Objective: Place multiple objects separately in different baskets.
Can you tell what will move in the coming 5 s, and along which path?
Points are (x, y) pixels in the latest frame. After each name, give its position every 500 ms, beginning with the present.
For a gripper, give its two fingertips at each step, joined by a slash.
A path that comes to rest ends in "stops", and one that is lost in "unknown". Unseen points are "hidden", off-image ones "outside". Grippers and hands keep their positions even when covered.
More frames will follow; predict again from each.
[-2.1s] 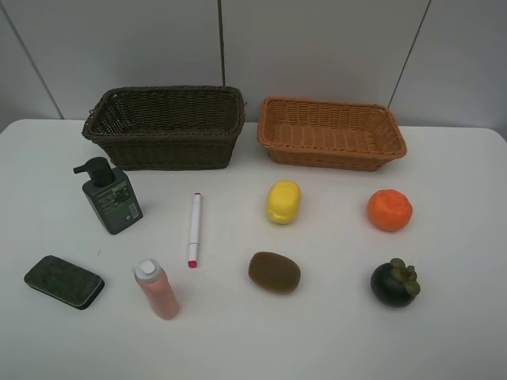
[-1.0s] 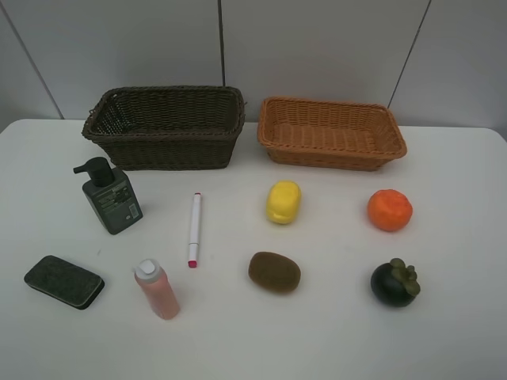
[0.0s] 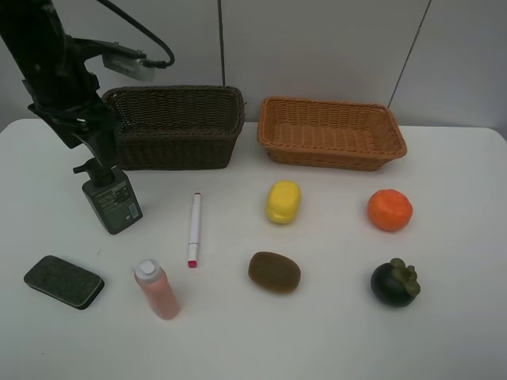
dark pump bottle: (110, 198) (110, 198) (110, 198) (111, 185) (121, 129) (139, 71) (140, 102) (142, 112) stops
left gripper: (73, 147)/(109, 167) (87, 169)/(119, 190) (100, 185)/(128, 203) (105, 175)/(127, 191) (116, 119)/(135, 132) (129, 62)/(151, 71) (124, 87)/(155, 91) (119, 81)/(163, 78) (118, 106)/(170, 101) (147, 165)/(201, 165) (161, 208)/(212, 214)

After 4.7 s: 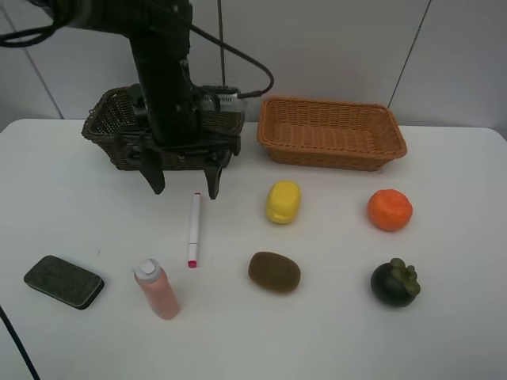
white marker with pink ends: (194, 230) (194, 230) (194, 230) (193, 231) (195, 206) (201, 167) (206, 127) (209, 112) stops
left gripper: (158, 193)/(213, 199) (162, 216)/(212, 223) (170, 223)/(216, 230) (184, 222)/(209, 226) (191, 189)/(205, 191) (191, 138)/(208, 140) (190, 86)/(211, 89) (177, 84)/(200, 92) (154, 114)/(180, 130) (134, 170)/(163, 184) (116, 242)/(147, 249)

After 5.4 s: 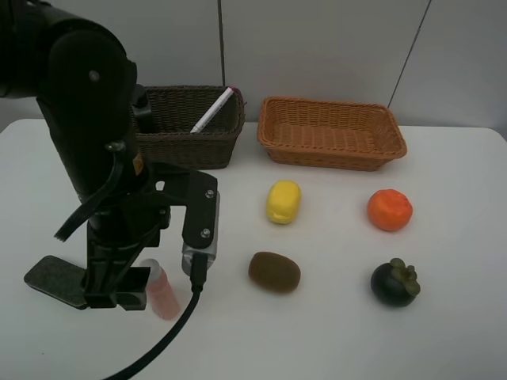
pink bottle with white cap: (158, 290) (158, 290) (157, 289) (156, 286) (180, 223) (199, 127) (193, 107) (208, 129) stops
left gripper: (101, 306)/(133, 306) (124, 307)/(151, 305) (134, 317)/(157, 312) (134, 315)/(156, 300) (161, 246)/(180, 229) (193, 136)/(210, 126) (183, 96)/(207, 93) (153, 101)/(190, 102) (108, 134)/(154, 139) (74, 196)/(112, 208) (44, 257)/(75, 269)

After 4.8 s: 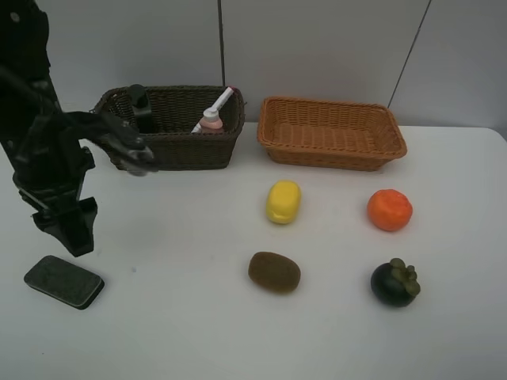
black board eraser: (64, 282) (64, 282) (64, 282) (64, 282) (64, 282) (64, 282) (67, 278) (92, 249) (124, 199) (155, 148) (186, 98)
left gripper: (57, 236)/(82, 254) (24, 289)/(64, 291) (5, 312)/(49, 300) (7, 312)/(51, 301) (11, 312)/(54, 301) (22, 310)/(62, 300) (26, 312)/(68, 293) (110, 264)/(100, 243) (136, 206)/(136, 189) (162, 148)/(173, 136) (189, 89)/(209, 83)

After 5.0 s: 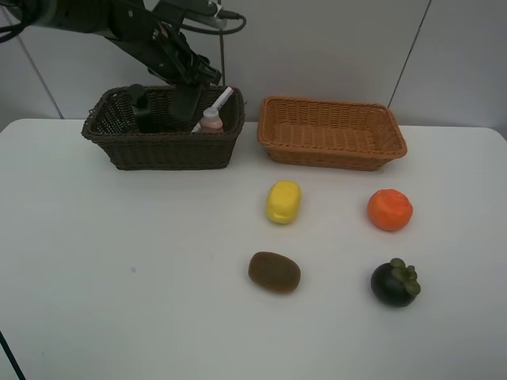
black board eraser: (186, 98) (181, 136) stops
left gripper: (189, 89)/(209, 83) (155, 74)/(184, 76) (79, 63)/(124, 63) (0, 74)/(47, 76) outside outside outside outside outside outside outside

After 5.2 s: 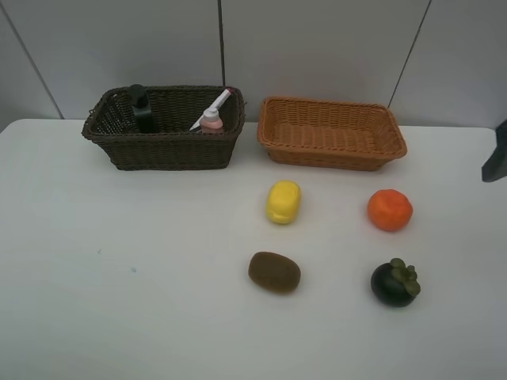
orange fruit: (390, 210) (390, 210) (390, 210) (390, 210) (390, 210) (392, 184) (394, 154) (377, 115) (374, 127) (371, 139) (370, 143)
right gripper: (484, 180)/(505, 185) (406, 196)/(464, 199) (384, 199)/(436, 203) (373, 207)/(423, 212) (364, 217)/(412, 222) (365, 192)/(411, 199) (368, 161)/(412, 169) (356, 117)/(395, 123) (346, 124)/(390, 131) (336, 131)/(386, 138) (324, 148)/(376, 156)

